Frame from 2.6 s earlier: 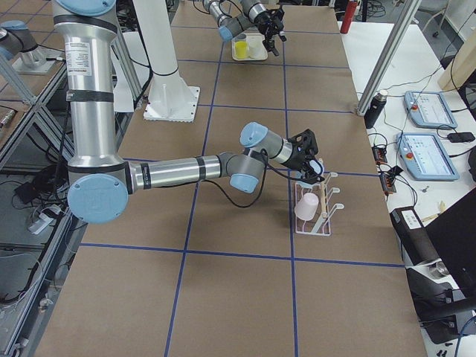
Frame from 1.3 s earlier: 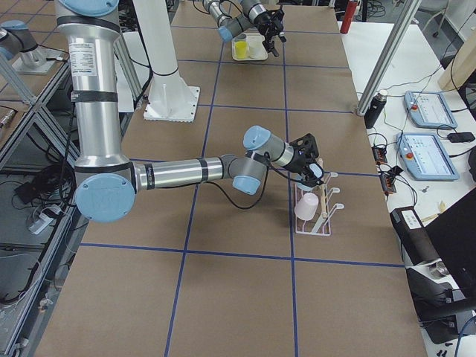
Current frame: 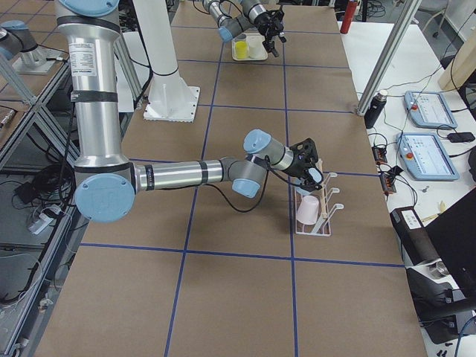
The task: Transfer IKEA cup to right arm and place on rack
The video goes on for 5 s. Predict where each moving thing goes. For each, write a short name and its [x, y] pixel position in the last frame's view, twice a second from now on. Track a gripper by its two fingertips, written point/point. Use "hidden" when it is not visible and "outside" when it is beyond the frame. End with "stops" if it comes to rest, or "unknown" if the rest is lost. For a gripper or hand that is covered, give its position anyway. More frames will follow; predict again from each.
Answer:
light blue cup: [309, 181] [305, 185] [302, 190] stops
robot's left gripper: [278, 55]/[285, 41] [278, 55]/[285, 42] [274, 51]/[280, 38] [271, 40]/[274, 36] [264, 40]/[264, 42] [262, 33]/[259, 39] [264, 31]/[258, 38] [264, 34]/[259, 40] [264, 35]/[258, 42] [262, 37]/[257, 44] [260, 41]/[256, 45]
robot's right gripper: [317, 173]/[320, 187] [315, 169]/[320, 188] [311, 153]/[317, 172] [304, 121]/[308, 141] [303, 91]/[302, 113] [299, 75]/[296, 97] [296, 73]/[293, 94] stops

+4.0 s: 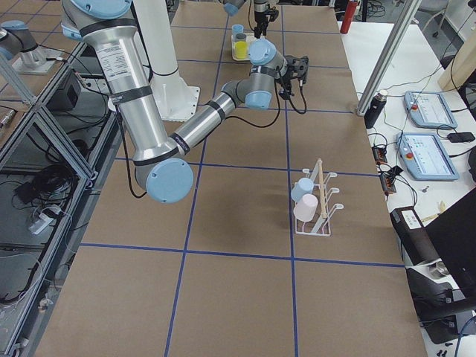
cream white cup: hidden hidden hidden hidden hidden [269, 37] [276, 40] [283, 43] [287, 43] [287, 38] [287, 35]
robot's left gripper: [264, 35]/[258, 41] [262, 37]/[257, 43] [260, 40]/[256, 45] [258, 43]/[257, 44] [261, 37]/[261, 37] [276, 26]/[276, 26] [287, 28]/[287, 28] [289, 41]/[290, 41] [288, 45]/[289, 44] [281, 42]/[281, 41] [281, 40]/[282, 39]
robot's right gripper: [295, 73]/[292, 94] [295, 73]/[292, 95] [295, 73]/[292, 95] [295, 72]/[292, 94] [295, 72]/[292, 94] [296, 71]/[292, 92] [297, 66]/[294, 88] [302, 56]/[298, 78] [302, 45]/[297, 68] [298, 36]/[292, 58] [298, 35]/[292, 57]

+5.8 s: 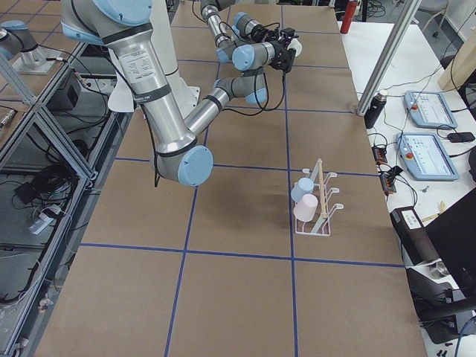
cream white cup: [293, 47] [291, 50] [290, 51] [290, 51] [292, 52] [296, 65] [301, 92] [307, 119] [309, 142] [307, 155] [304, 160]
robot's left gripper: [283, 50]/[283, 49] [280, 52]/[280, 52] [279, 52]/[279, 51] [279, 52]/[279, 51] [278, 52]/[280, 49] [273, 57]/[284, 38] [278, 59]/[286, 39] [285, 58]/[293, 43] [283, 56]/[290, 42] stops
robot's right gripper: [297, 36]/[291, 58] [297, 38]/[291, 59] [297, 38]/[291, 59] [297, 38]/[291, 59] [298, 43]/[293, 58] [304, 44]/[300, 60] [314, 66]/[312, 83] [318, 108]/[318, 123] [321, 136]/[322, 148] [319, 150]/[319, 162] [315, 155]/[315, 166]

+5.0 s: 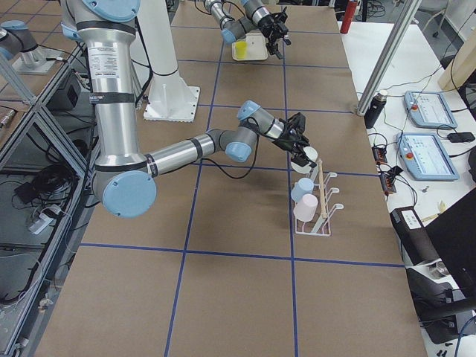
cream white cup: [304, 160] [304, 159] [304, 158] [304, 160] [304, 162] [304, 165] [304, 169] [304, 174] stops
robot's left gripper: [282, 57]/[289, 44] [281, 58]/[289, 45] [281, 58]/[289, 46] [281, 59]/[289, 46] [281, 59]/[289, 46] [281, 59]/[289, 47] [281, 59]/[289, 46] [281, 59]/[288, 47] [277, 53]/[284, 43] [270, 35]/[273, 31] [265, 20]/[266, 20]
robot's right gripper: [315, 154]/[315, 166] [315, 155]/[315, 166] [315, 153]/[316, 164] [315, 154]/[316, 166] [315, 156]/[316, 167] [315, 159]/[316, 170] [315, 160]/[315, 172] [313, 156]/[314, 171] [309, 136]/[311, 153] [296, 108]/[297, 125] [292, 73]/[293, 93]

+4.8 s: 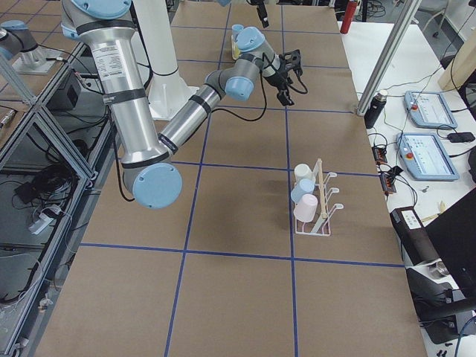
robot's left gripper: [266, 26]/[268, 25] [266, 10]/[265, 11] [268, 3]/[264, 6] outside outside outside outside/[255, 1] [256, 1]/[251, 7] [250, 10]/[245, 17] [247, 14]/[242, 20] [244, 17]/[239, 23]
robot's right gripper: [291, 85]/[292, 104] [292, 59]/[294, 79] [288, 55]/[290, 77] [289, 53]/[290, 75] [287, 50]/[289, 72] [285, 54]/[286, 75] [278, 57]/[278, 77] [279, 52]/[277, 71] [280, 47]/[279, 66] stops

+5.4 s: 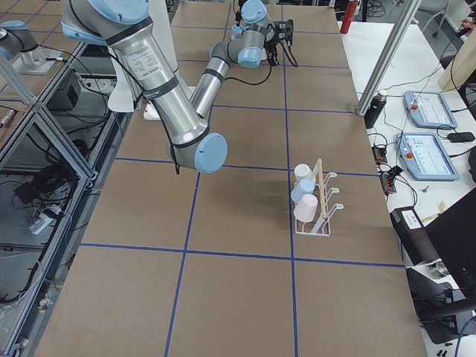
light blue cup: [237, 33] [237, 33] [237, 33] [249, 28] [265, 21] [282, 14] [297, 19] [307, 29] [304, 30] [301, 32] [302, 25]
robot's left gripper: [243, 19]/[237, 24] [240, 22]/[236, 26] [239, 24]/[236, 27] [238, 26]/[237, 26] [244, 22]/[244, 22] [275, 8]/[275, 8] [301, 10]/[301, 10] [303, 26]/[303, 26] [300, 29]/[300, 29] [294, 33]/[294, 32] [295, 27]/[296, 26]
robot's right gripper: [278, 43]/[277, 63] [278, 42]/[277, 62] [278, 42]/[277, 62] [278, 42]/[277, 61] [278, 41]/[277, 60] [278, 39]/[277, 59] [279, 37]/[278, 58] [283, 35]/[281, 55] [289, 28]/[285, 50] [293, 22]/[288, 45] [296, 21]/[290, 43]

